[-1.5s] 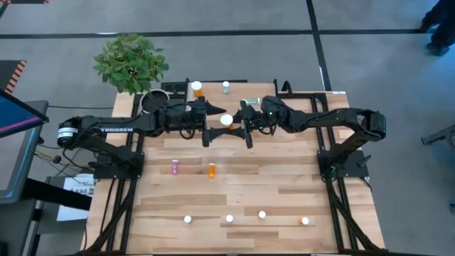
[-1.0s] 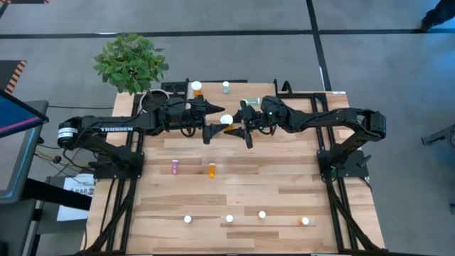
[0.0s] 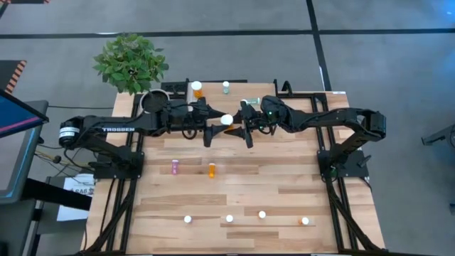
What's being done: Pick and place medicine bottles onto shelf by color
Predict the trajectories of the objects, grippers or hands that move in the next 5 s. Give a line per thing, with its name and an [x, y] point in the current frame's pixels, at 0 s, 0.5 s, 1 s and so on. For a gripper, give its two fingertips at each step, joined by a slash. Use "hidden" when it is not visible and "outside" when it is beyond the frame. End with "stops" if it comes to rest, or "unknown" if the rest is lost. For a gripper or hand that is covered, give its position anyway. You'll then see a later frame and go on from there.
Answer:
large orange bottle with white cap: [227, 122] [227, 123] [227, 123] [217, 116] [205, 107] [199, 100] [197, 101] stops
robot's left gripper: [227, 115]/[229, 125] [231, 116]/[234, 126] [231, 116]/[233, 125] [229, 114]/[231, 123] [205, 97]/[211, 105] [196, 91]/[204, 96] [194, 93]/[202, 98] [194, 95]/[202, 100] [195, 95]/[203, 100] [194, 95]/[204, 101] [195, 88]/[206, 95]
robot's right gripper: [224, 132]/[223, 124] [225, 133]/[224, 125] [225, 133]/[224, 125] [225, 134]/[224, 124] [235, 124]/[235, 112] stops

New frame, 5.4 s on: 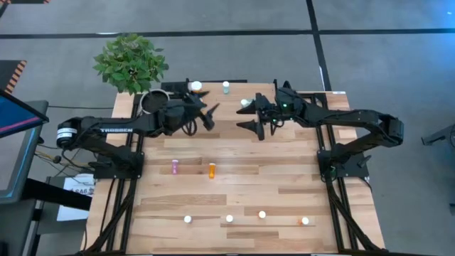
robot's left gripper: [210, 92]/[219, 103] [224, 95]/[233, 105] [221, 78]/[232, 86] [219, 70]/[227, 79] [225, 77]/[231, 87] [222, 78]/[229, 88] [223, 80]/[230, 89] [225, 84]/[229, 88] [224, 85]/[226, 89] [215, 81]/[218, 85] [215, 83]/[218, 87]
robot's right gripper: [236, 124]/[237, 112] [253, 122]/[254, 110] stops

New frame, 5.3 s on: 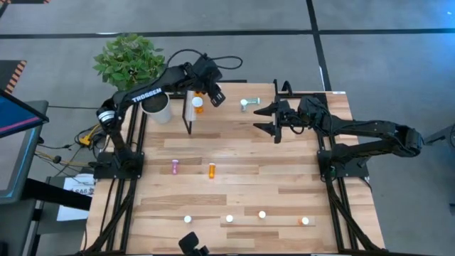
robot's left gripper: [216, 85]/[219, 89] [214, 85]/[217, 89] [213, 85]/[216, 89] [211, 84]/[216, 90] [210, 81]/[215, 87] [218, 72]/[223, 79] [202, 79]/[207, 87] [189, 96]/[194, 104] stops
robot's right gripper: [253, 124]/[254, 112] [253, 123]/[254, 111] [253, 124]/[253, 112] [253, 124]/[253, 112] [253, 123]/[253, 111] [250, 113]/[253, 102] [228, 105]/[232, 95] [213, 95]/[219, 86] [210, 96]/[217, 87] [214, 98]/[219, 90] [215, 94]/[218, 90]

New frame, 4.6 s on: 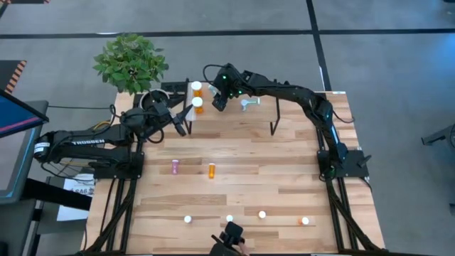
small teal bottle with white cap: [214, 90] [213, 84] [216, 85] [220, 100] [224, 116] [225, 122] [225, 121] [222, 112] [216, 95] [216, 91] [216, 91]
robot's left gripper: [187, 97]/[192, 104] [188, 98]/[193, 105] [190, 100]/[194, 107] [206, 103]/[210, 113] [225, 112]/[227, 125] [221, 115]/[222, 123] [221, 117]/[222, 122] [218, 108]/[219, 113] [212, 89]/[214, 93] stops
robot's right gripper: [214, 98]/[219, 91] [215, 91]/[218, 88] [219, 91]/[221, 87] [228, 110]/[229, 105] [229, 128]/[229, 122] [230, 128]/[229, 122] [229, 128]/[229, 122] [233, 124]/[234, 117] [241, 123]/[242, 114] [244, 130]/[245, 122] [251, 126]/[253, 118]

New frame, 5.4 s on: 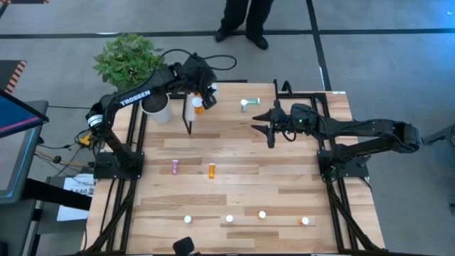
robot's left gripper: [212, 85]/[214, 90] [212, 81]/[215, 86] [210, 86]/[213, 90] [210, 87]/[212, 91] [210, 86]/[213, 91] [207, 84]/[211, 90] [213, 82]/[217, 89] [234, 101]/[235, 110] [242, 98]/[244, 111] stops
robot's right gripper: [251, 125]/[252, 118] [250, 125]/[252, 118] [250, 126]/[252, 118] [250, 125]/[252, 118] [250, 125]/[252, 118] [250, 126]/[252, 118] [250, 126]/[252, 118] [260, 123]/[262, 115] stops

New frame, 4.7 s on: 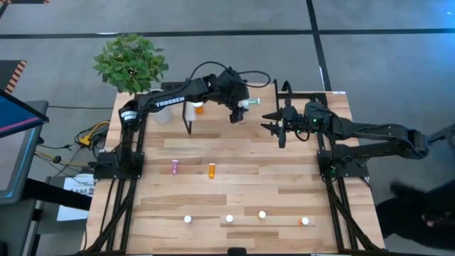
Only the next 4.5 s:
small pale blue bottle with white cap: [245, 105] [245, 105] [241, 103] [234, 100] [228, 98] [220, 96] [212, 95] [211, 95] [213, 100] [213, 100]
robot's left gripper: [245, 98]/[247, 110] [245, 98]/[247, 109] [245, 101]/[246, 107] [241, 102]/[241, 106] [227, 99]/[228, 102] [223, 98]/[225, 102] [211, 93]/[213, 96] [211, 95]/[214, 97] [212, 98]/[215, 101] [211, 98]/[215, 103]

